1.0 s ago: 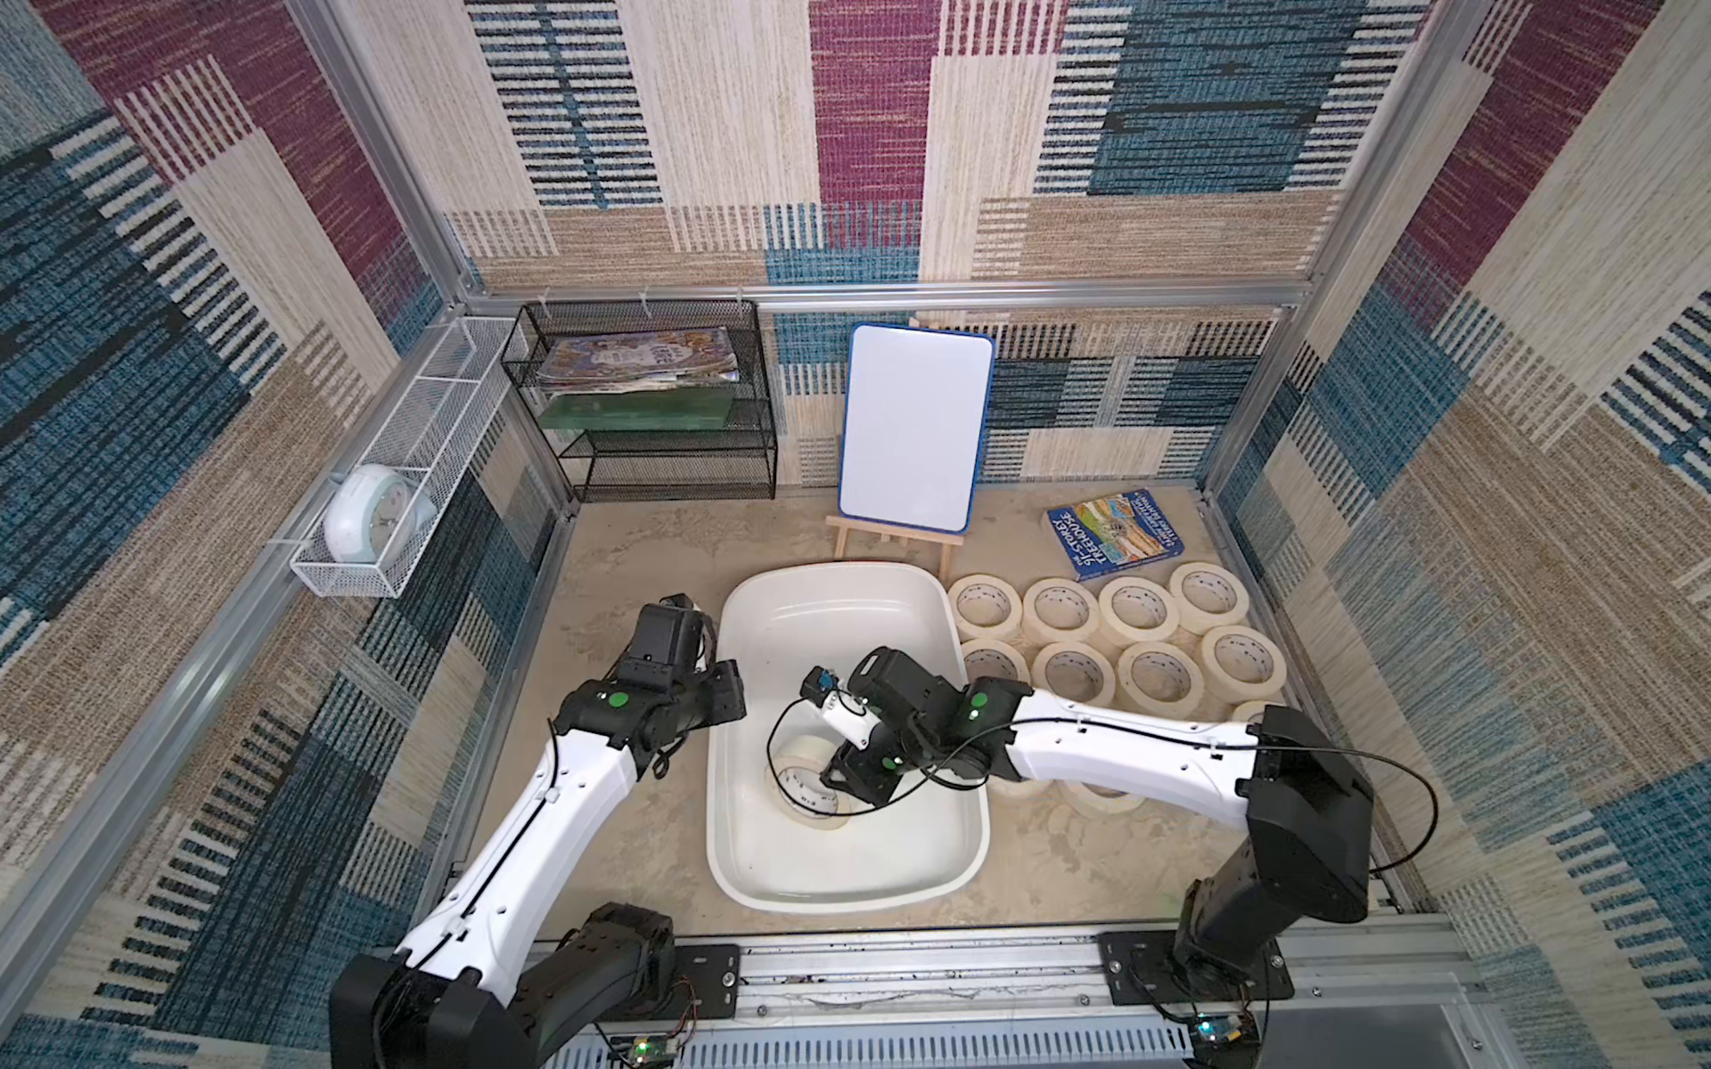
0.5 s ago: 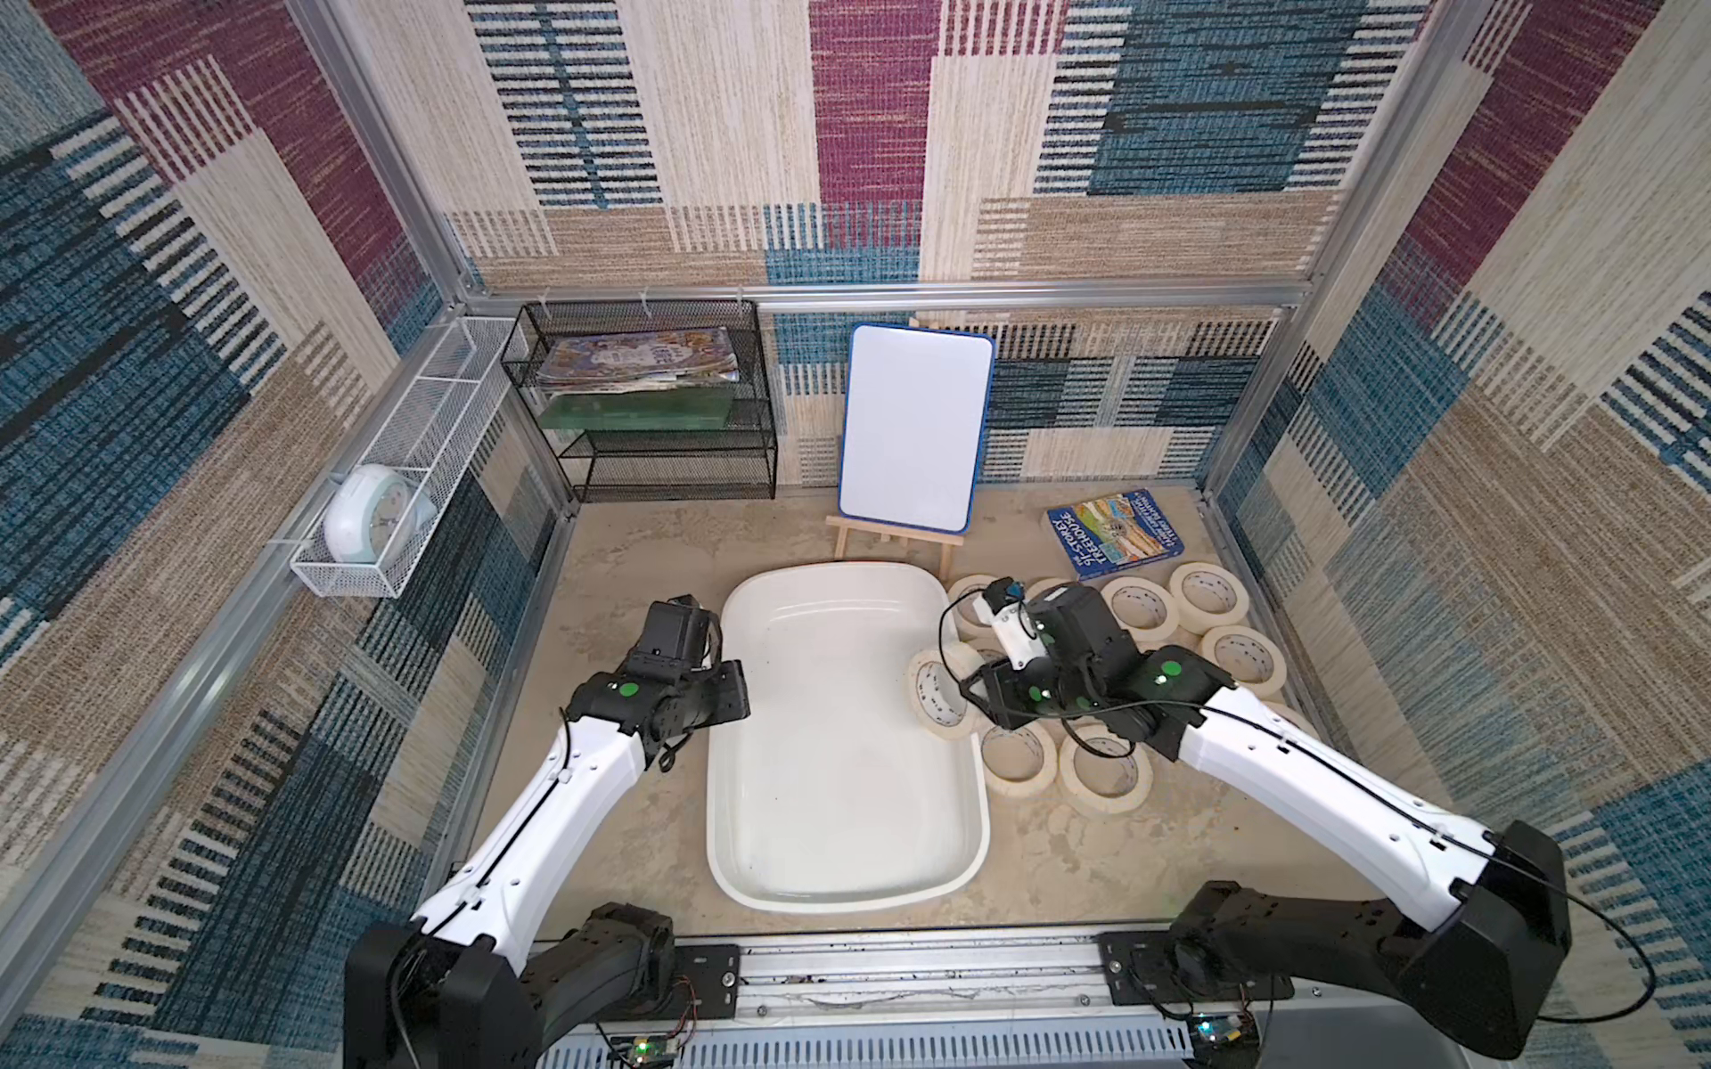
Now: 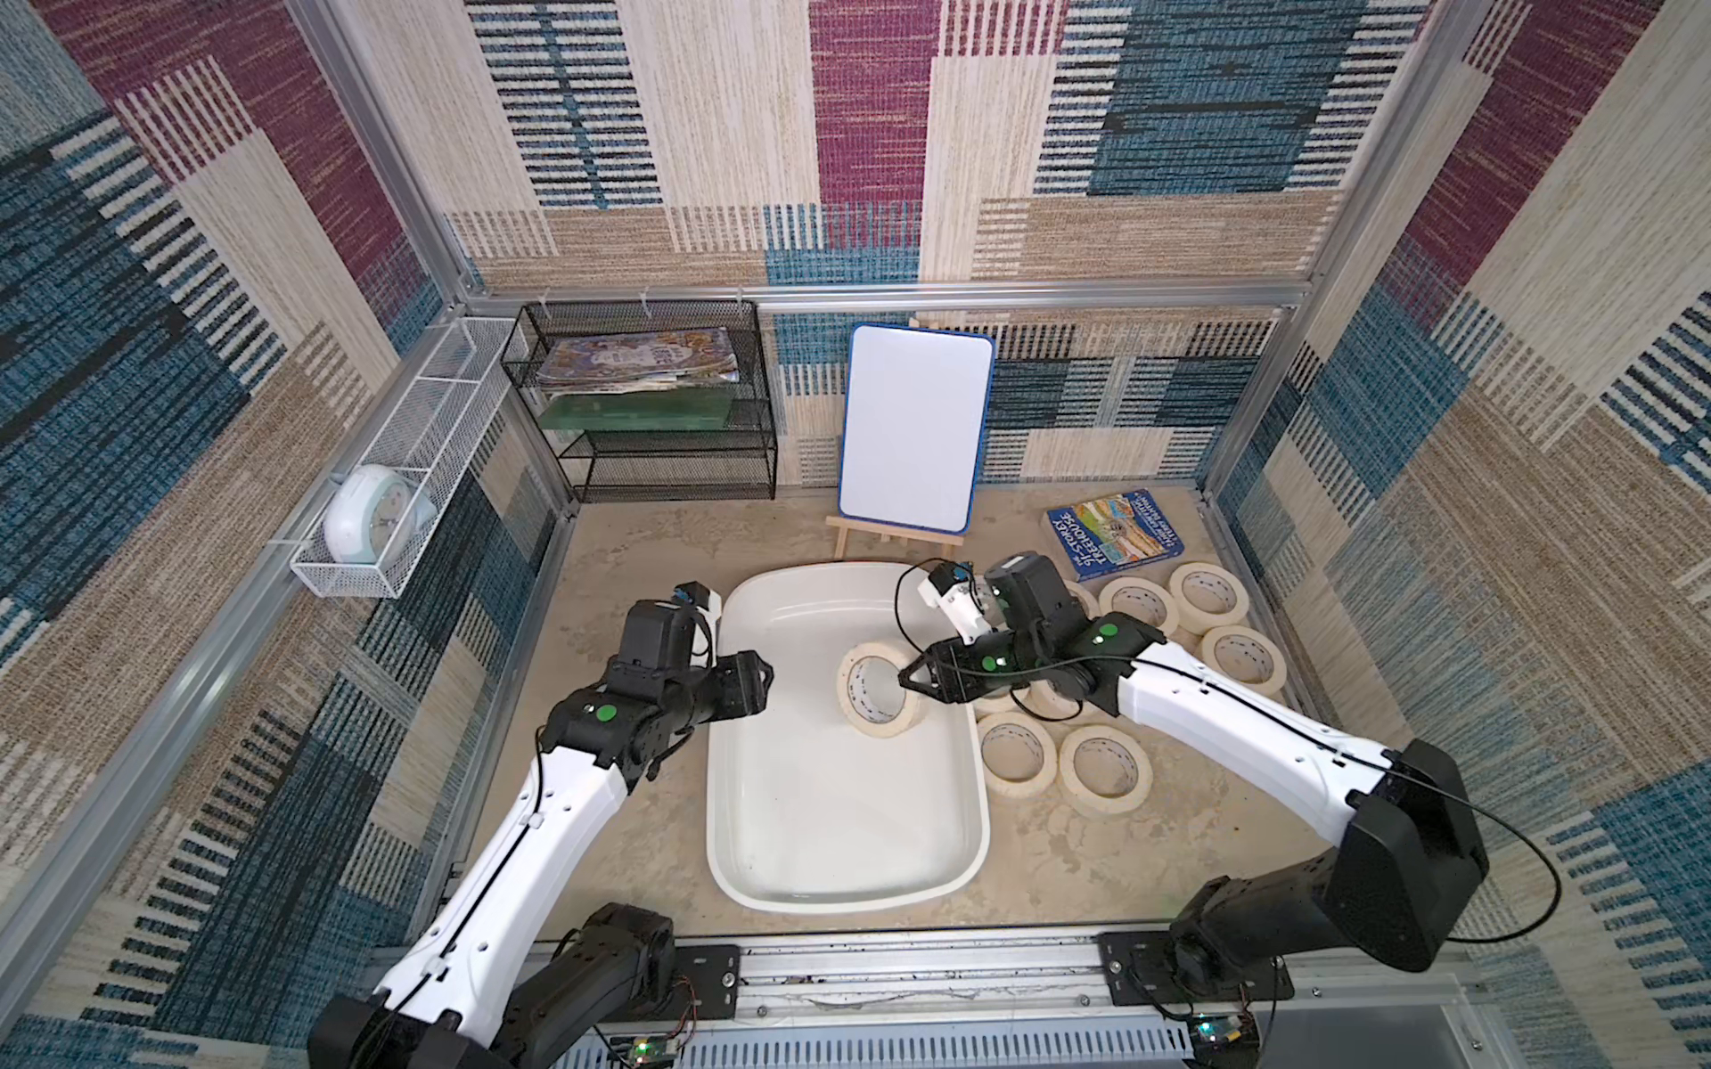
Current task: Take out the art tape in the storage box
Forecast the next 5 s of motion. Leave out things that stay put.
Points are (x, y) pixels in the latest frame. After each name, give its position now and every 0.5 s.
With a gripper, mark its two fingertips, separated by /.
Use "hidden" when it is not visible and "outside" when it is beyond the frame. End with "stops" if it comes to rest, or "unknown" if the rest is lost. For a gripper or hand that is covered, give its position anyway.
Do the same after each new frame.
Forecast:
cream masking tape roll: (880, 690) (853, 693) (835, 688) (825, 681) (815, 687) (829, 671) (922, 641) (1154, 713) (1200, 762) (1190, 764) (1187, 775)
robot's left gripper: (727, 682)/(773, 674) (781, 688)/(828, 693) (803, 679)/(811, 680) (783, 670)/(797, 671) (778, 676)/(793, 678) (772, 666)/(811, 670) (729, 650)/(802, 655) (757, 647)/(825, 654) stops
robot's right gripper: (902, 679)/(919, 673) (869, 672)/(881, 667) (861, 679)/(872, 675) (859, 667)/(897, 648) (841, 671)/(864, 658) (857, 655)/(868, 650) (956, 636)/(969, 634) (1221, 725)/(1237, 733) (1243, 775)/(1259, 783) (1224, 776)/(1240, 784) (1190, 753)/(1257, 787)

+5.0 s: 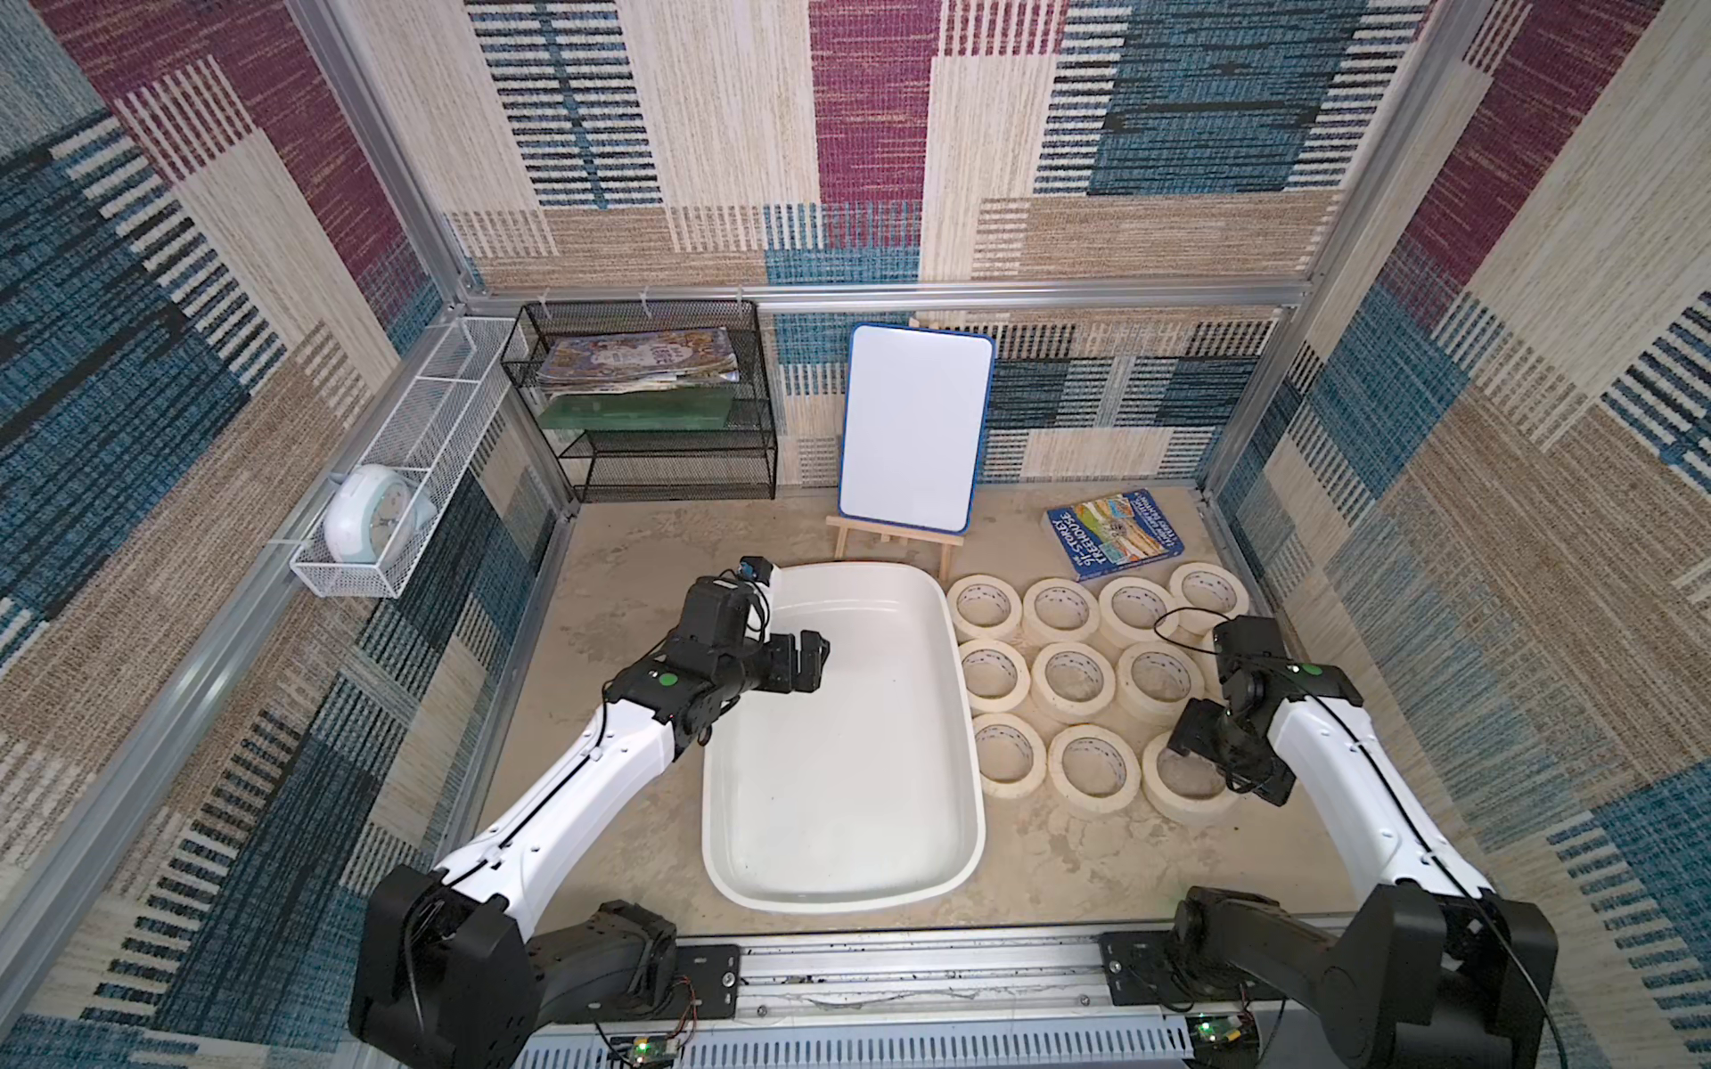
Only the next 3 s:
cream masking tape roll: (1187, 775) (1192, 810) stops
robot's left gripper: (762, 643)/(827, 648) (728, 635)/(797, 639) (629, 635)/(707, 629) (618, 652)/(688, 644) (639, 636)/(704, 634) (663, 626)/(726, 627) (660, 626)/(724, 626)
robot's right gripper: (1190, 753)/(1256, 787) (1161, 656)/(1232, 689) (1123, 634)/(1189, 650) (1119, 625)/(1187, 632) stops

